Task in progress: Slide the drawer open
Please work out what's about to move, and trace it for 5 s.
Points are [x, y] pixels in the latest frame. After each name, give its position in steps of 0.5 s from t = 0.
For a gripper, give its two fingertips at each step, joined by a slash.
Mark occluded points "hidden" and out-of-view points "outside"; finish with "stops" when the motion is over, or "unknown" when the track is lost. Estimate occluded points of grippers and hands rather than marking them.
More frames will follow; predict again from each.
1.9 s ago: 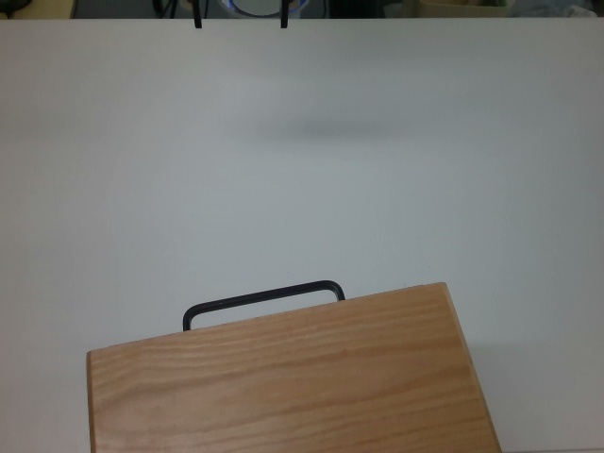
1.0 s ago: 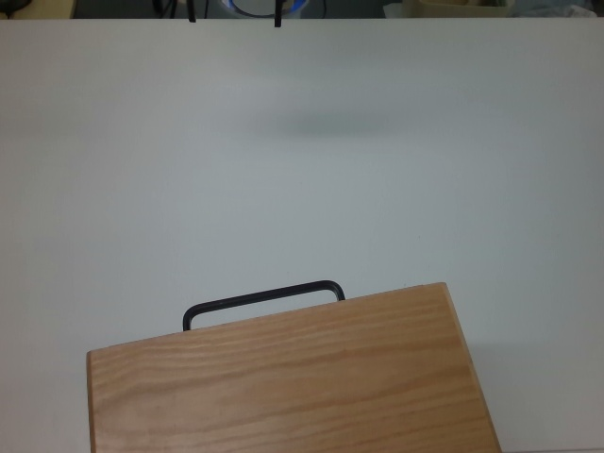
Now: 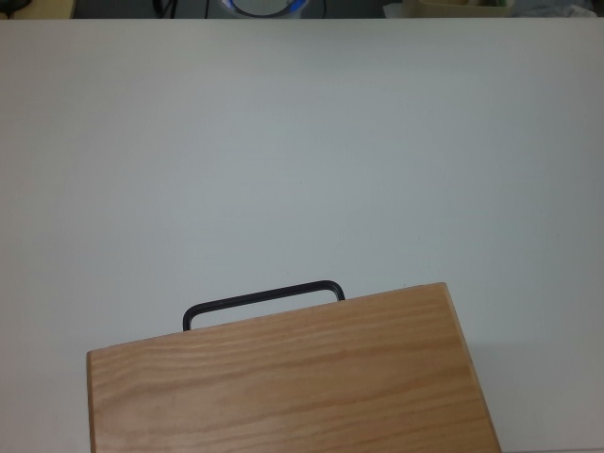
wooden drawer with black handle: [287, 434] [287, 434] [287, 434] [287, 434] [287, 434] [287, 434] [287, 434] [286, 430] [275, 369] [261, 280] [254, 235]
gripper: outside [229, 1]/[233, 28] [216, 155]/[205, 171] [225, 244]/[218, 265] [284, 278]/[293, 300] [279, 279]/[288, 298] [282, 288]/[287, 299] [283, 290]/[285, 294] [276, 238]/[279, 244] [273, 163]/[276, 171] [267, 119]/[271, 127]

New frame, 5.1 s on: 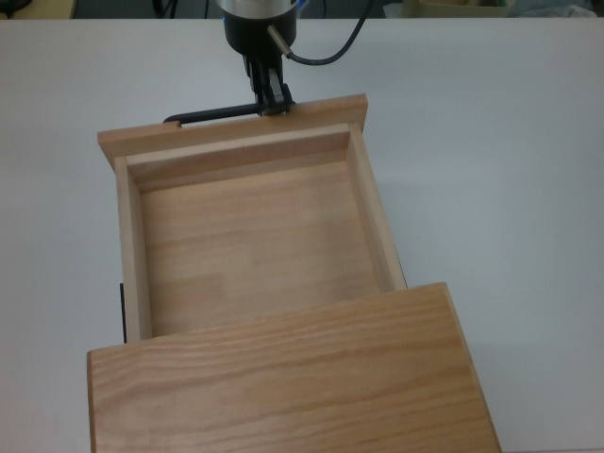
gripper: [266, 114]/[270, 123] [256, 90]/[267, 114] [228, 51]/[276, 90] [200, 17]/[269, 38] [193, 26]/[266, 30] [197, 28]/[270, 29] [202, 23]/[277, 24] [203, 27]/[278, 28] [206, 41]/[278, 41] stops

